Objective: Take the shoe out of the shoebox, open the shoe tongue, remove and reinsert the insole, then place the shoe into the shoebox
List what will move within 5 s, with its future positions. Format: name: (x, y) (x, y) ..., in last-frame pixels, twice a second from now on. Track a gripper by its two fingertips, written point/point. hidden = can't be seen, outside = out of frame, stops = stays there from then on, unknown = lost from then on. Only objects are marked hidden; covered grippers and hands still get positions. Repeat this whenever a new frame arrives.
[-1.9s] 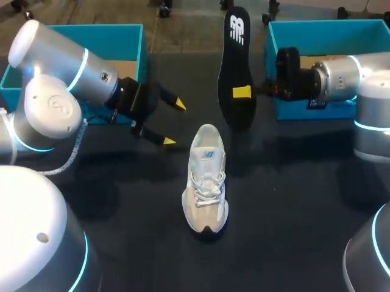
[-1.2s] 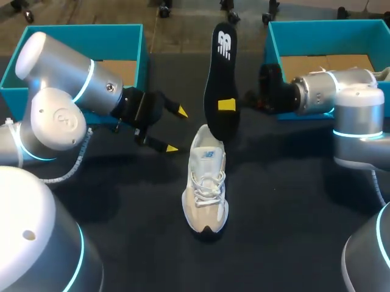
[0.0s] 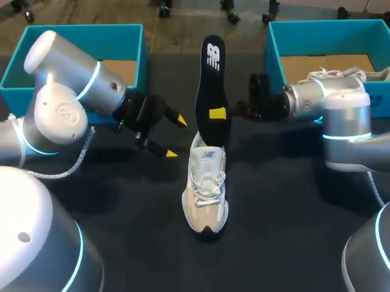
black insole with white logo: (213, 96) (207, 100) (202, 102) (204, 103) (205, 104) (204, 107) (204, 114) (205, 124) (206, 133) stops
robot's left gripper: (183, 128)/(175, 155) (186, 129)/(179, 155) (186, 128)/(180, 155) (188, 131)/(181, 157) (188, 133)/(181, 159) (190, 134)/(183, 160) (190, 132)/(183, 158) stops
robot's right gripper: (209, 115)/(209, 114) (201, 116)/(201, 116) (198, 119)/(198, 119) (199, 120)/(199, 119) (201, 121)/(201, 120) (201, 125)/(201, 124) (199, 131)/(199, 130) (201, 141)/(201, 141) (201, 151)/(201, 151) (198, 144)/(199, 141) (201, 141)/(201, 140)

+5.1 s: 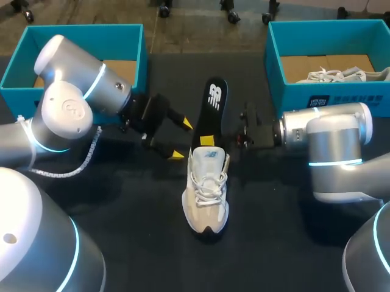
black insole with white logo: (208, 135) (208, 141) (208, 146) (207, 150) (206, 164) (207, 163) (207, 163) (206, 171) stops
robot's right gripper: (201, 142)/(201, 142) (199, 156)/(199, 156) (198, 145)/(200, 144) (202, 142)/(202, 141) (199, 159)/(199, 159) (197, 148)/(200, 147) (203, 143)/(203, 143) (201, 154)/(201, 154) (200, 153)/(201, 153) (198, 144)/(202, 145) (206, 143)/(209, 144)

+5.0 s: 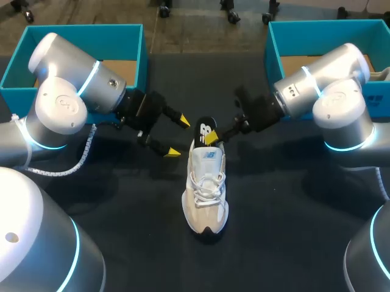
black insole with white logo: (206, 170) (204, 172) (204, 175) (206, 178) (206, 180) stops
robot's right gripper: (206, 143)/(209, 144) (204, 143)/(204, 143) (205, 153)/(205, 153) (206, 155)/(207, 155) (202, 146)/(206, 147) (203, 154)/(203, 154) (198, 151)/(203, 153) (192, 146)/(203, 149) (191, 135)/(205, 136) (194, 118)/(210, 117) (208, 114)/(219, 113)

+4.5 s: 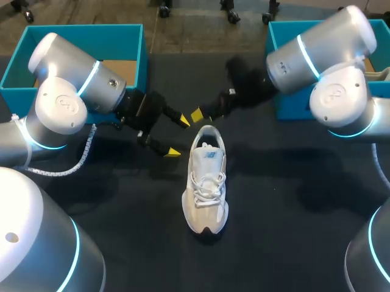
robot's left gripper: (187, 129)/(179, 154) (187, 129)/(179, 154) (183, 123)/(173, 149) (172, 108)/(161, 134) (161, 93)/(151, 121) (156, 91)/(145, 118) (153, 84)/(140, 110) (150, 79)/(138, 106) stops
robot's right gripper: (194, 118)/(210, 117) (208, 114)/(219, 113) (226, 127)/(227, 127) (226, 133)/(226, 133) (213, 132)/(213, 132) (208, 131)/(208, 131) (207, 133)/(207, 133) (201, 140)/(201, 140) (203, 150)/(203, 150) (208, 160)/(208, 160) (207, 152)/(207, 152)

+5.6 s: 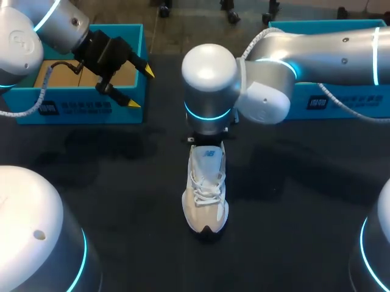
robot's right gripper: (207, 154)/(207, 154) (206, 154)/(206, 154) (206, 159)/(206, 159) (196, 163)/(219, 163) (193, 165)/(225, 166) (195, 159)/(227, 159) (193, 154)/(227, 153) (195, 162)/(216, 162) (200, 166)/(210, 166) (208, 157)/(218, 156) (204, 139)/(224, 130)

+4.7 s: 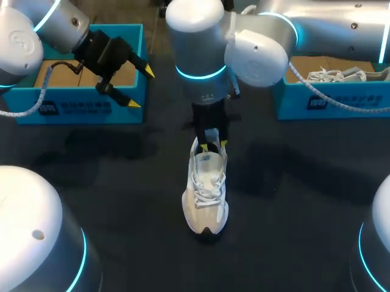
white sneaker: (207, 181) (207, 181) (207, 181) (207, 181) (205, 181) (203, 169) (206, 137) (233, 105) (246, 80) (244, 81) (253, 77)
black insole with white logo: (207, 184) (207, 184) (207, 184) (207, 184) (205, 184) (203, 172) (206, 140) (233, 109) (246, 84) (244, 85) (253, 81)
robot's right gripper: (208, 148)/(220, 145) (203, 138)/(228, 121) (208, 136)/(222, 111) (208, 150)/(215, 125) (210, 147)/(214, 132) (208, 130)/(209, 127) (210, 98)/(211, 94) (238, 65)/(240, 62) (252, 49)/(253, 45) (252, 49)/(253, 46) (267, 49)/(268, 46)

